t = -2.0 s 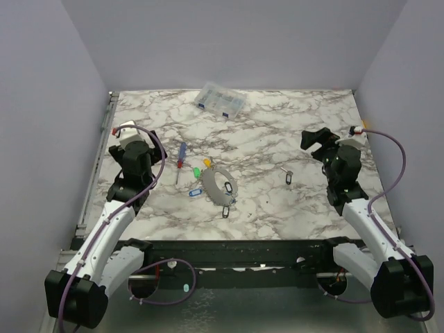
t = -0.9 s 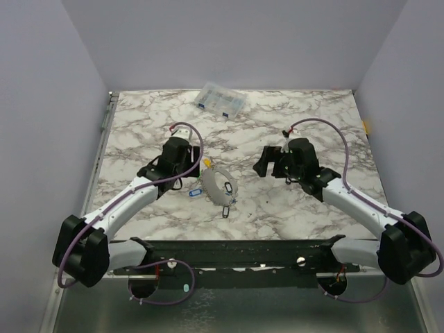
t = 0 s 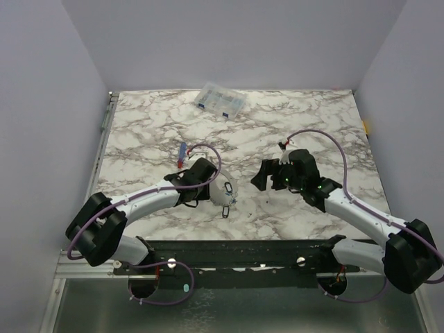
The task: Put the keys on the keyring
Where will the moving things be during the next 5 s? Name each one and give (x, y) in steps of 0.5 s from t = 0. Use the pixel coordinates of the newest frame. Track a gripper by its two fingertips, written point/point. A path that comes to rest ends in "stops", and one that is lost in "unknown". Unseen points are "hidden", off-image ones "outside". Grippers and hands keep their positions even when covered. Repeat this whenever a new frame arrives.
large metal keyring with tagged keys: (219, 187) (219, 187) (220, 187) (220, 187) (220, 187) (221, 187) (222, 187) (224, 190) (226, 194) stops
robot's left gripper: (199, 193)/(206, 193) (202, 196)/(208, 196) (204, 198)/(209, 198) (204, 197)/(212, 197) (204, 195)/(210, 195) (206, 196)/(210, 195) (211, 196)/(211, 196) (216, 196)/(216, 196) (219, 200)/(219, 200) (222, 202)/(222, 202) (204, 205)/(216, 208)
robot's right gripper: (252, 180)/(271, 178) (252, 182)/(270, 179) (252, 183)/(271, 181) (252, 184)/(271, 181) (252, 185)/(271, 182) (252, 185)/(270, 183) (251, 186)/(270, 183) (240, 194)/(255, 184) (232, 216)/(242, 196) (223, 213)/(233, 191) (227, 204)/(241, 185)

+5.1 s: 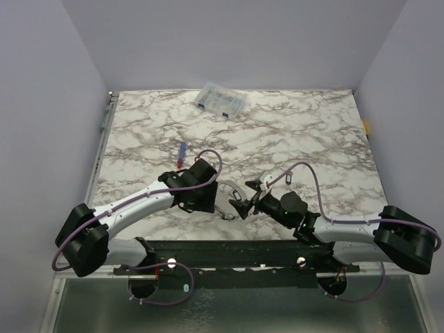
robot's left gripper: (201, 208)/(214, 210) (212, 206)/(222, 208) (219, 215)/(228, 221) (221, 210)/(228, 216) (224, 211)/(227, 213) (230, 210)/(230, 210) (231, 208)/(231, 208) (231, 205)/(231, 205) (233, 206)/(233, 206) (235, 205)/(235, 205) (236, 203)/(236, 203)
robot's right gripper: (230, 200)/(245, 183) (238, 197)/(256, 184) (242, 200)/(260, 187) (243, 200)/(261, 187) (243, 200)/(261, 187) (244, 201)/(262, 188) (240, 208)/(256, 193) (233, 220)/(246, 201) (231, 215)/(242, 193) (230, 207)/(237, 194) (229, 203)/(234, 193)

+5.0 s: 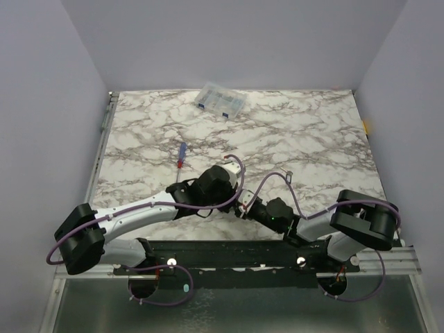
large metal keyring with tagged keys: (228, 196) (228, 196) (227, 199) (225, 209) (227, 214) (227, 214) (228, 214) (229, 213) (233, 207) stops
robot's left gripper: (236, 202)/(236, 202) (238, 197)/(238, 197) (229, 183)/(242, 193) (232, 187)/(238, 201) (234, 200)/(236, 210) (235, 201)/(236, 210) (236, 202)/(236, 206) (237, 204)/(237, 204) (238, 199)/(238, 199) stops
robot's right gripper: (229, 202)/(234, 193) (231, 197)/(231, 196) (232, 198)/(232, 197) (228, 203)/(228, 202) (230, 208)/(230, 208) (231, 208)/(231, 207) (231, 210)/(232, 209) (230, 215)/(235, 203) (233, 208)/(240, 196) (237, 203)/(239, 200) (235, 208)/(242, 196)

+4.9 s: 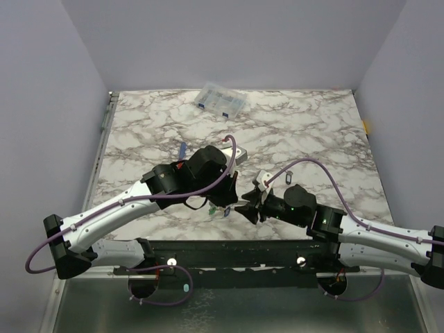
large metal keyring with tagged keys: (234, 206) (233, 211) (230, 216) (228, 221) (225, 226) (223, 227) (221, 226) (221, 223) stops
robot's left gripper: (237, 200)/(237, 200) (234, 204)/(234, 204) (233, 211)/(233, 211) (230, 218)/(230, 218) (229, 222)/(229, 222) (228, 223)/(228, 223) (228, 224)/(228, 224) (228, 210)/(235, 224) (227, 203)/(231, 216) (231, 205)/(232, 209) (232, 205)/(234, 210)
robot's right gripper: (235, 208)/(242, 196) (236, 216)/(241, 198) (234, 218)/(236, 204) (230, 221)/(231, 210) (227, 223)/(227, 217) (225, 226)/(225, 219) (224, 223)/(223, 222) (229, 220)/(229, 220) (226, 210)/(226, 210) stops

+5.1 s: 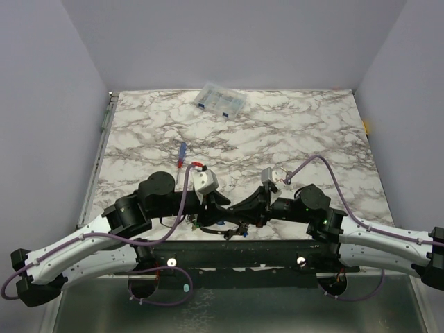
large metal keyring with tagged keys: (220, 221) (220, 224) (221, 225) (228, 223) (234, 219) (235, 218) (238, 213) (238, 208) (235, 209) (234, 212) (231, 217)
robot's left gripper: (231, 203)/(234, 213) (230, 204)/(233, 212) (232, 206)/(234, 213) (237, 214)/(237, 214) (241, 211)/(241, 211) (240, 206)/(240, 206) (241, 204)/(241, 204) (246, 201)/(246, 201) (246, 200)/(246, 200) (242, 204)/(242, 204) (240, 210)/(240, 210)
robot's right gripper: (227, 211)/(227, 211) (227, 213)/(227, 212) (227, 214)/(227, 214) (228, 218)/(229, 216) (227, 226)/(228, 207) (230, 221)/(235, 198) (231, 216)/(240, 196) (238, 215)/(248, 201) (239, 210)/(246, 200) (237, 210)/(242, 200) (234, 214)/(236, 209)

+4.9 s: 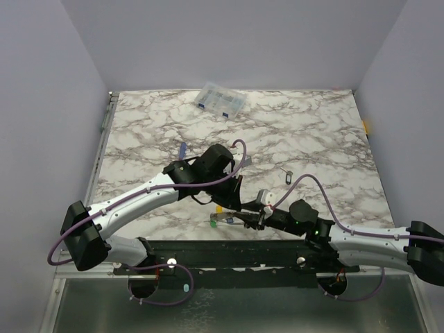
large metal keyring with tagged keys: (232, 216) (230, 218) (231, 220) (232, 219) (233, 217) (234, 217) (234, 216) (237, 219) (240, 230) (237, 240) (234, 247)
robot's left gripper: (241, 209)/(241, 209) (238, 211)/(238, 211) (237, 213)/(237, 213) (235, 207)/(239, 209) (213, 192)/(228, 212) (225, 194)/(230, 215) (232, 197)/(236, 218) (239, 217)/(239, 218) (241, 229)/(241, 230) (235, 238)/(235, 239) (232, 247)/(232, 247)
robot's right gripper: (234, 213)/(237, 205) (233, 217)/(235, 211) (232, 218)/(234, 212) (233, 217)/(235, 212) (234, 213)/(236, 207) (235, 210)/(237, 205) (235, 211)/(238, 205) (239, 209)/(241, 204) (235, 206)/(248, 189) (236, 220)/(241, 202) (233, 222)/(235, 211)

